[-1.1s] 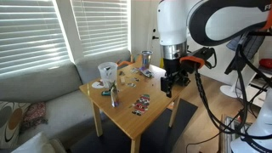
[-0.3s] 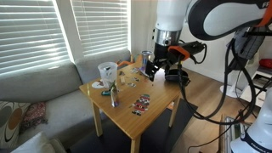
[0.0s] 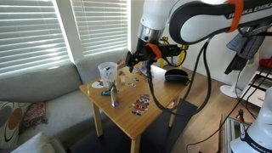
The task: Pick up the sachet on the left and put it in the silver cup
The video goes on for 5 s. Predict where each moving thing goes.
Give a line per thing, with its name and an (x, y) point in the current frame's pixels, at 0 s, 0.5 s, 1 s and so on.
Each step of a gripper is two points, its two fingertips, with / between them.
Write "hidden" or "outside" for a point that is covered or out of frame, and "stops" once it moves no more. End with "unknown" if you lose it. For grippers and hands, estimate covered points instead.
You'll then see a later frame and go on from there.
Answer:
silver foil sachet: (114, 95) (114, 95) (114, 95) (114, 95) (117, 96) (130, 87) (141, 77) (149, 56) (153, 43) (152, 44) (151, 45)
gripper: (147, 68)/(131, 71) (126, 83)/(109, 85) (127, 82)/(110, 84) (123, 85)/(108, 87) (122, 90)/(116, 92) (125, 88)/(125, 88) (145, 75)/(145, 75) (150, 50)/(149, 50) (156, 33)/(156, 33) (153, 36)/(153, 35) (152, 39)/(152, 39)

